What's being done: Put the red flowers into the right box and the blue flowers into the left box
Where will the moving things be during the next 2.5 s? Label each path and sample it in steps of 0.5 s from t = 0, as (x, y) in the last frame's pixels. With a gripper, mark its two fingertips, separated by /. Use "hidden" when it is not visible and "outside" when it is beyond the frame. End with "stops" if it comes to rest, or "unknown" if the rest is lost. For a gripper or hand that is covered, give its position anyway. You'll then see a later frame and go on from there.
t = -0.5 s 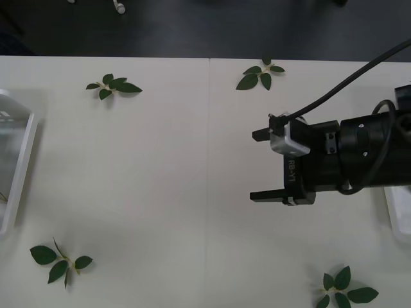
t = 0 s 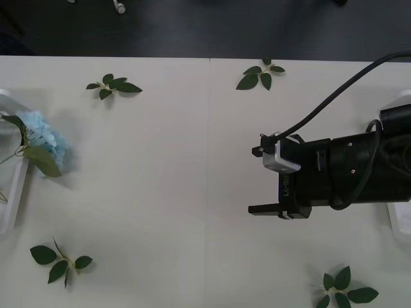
left gripper: outside outside outside (1, 162)/(17, 205) (31, 139)/(35, 184) (51, 130)/(53, 175)

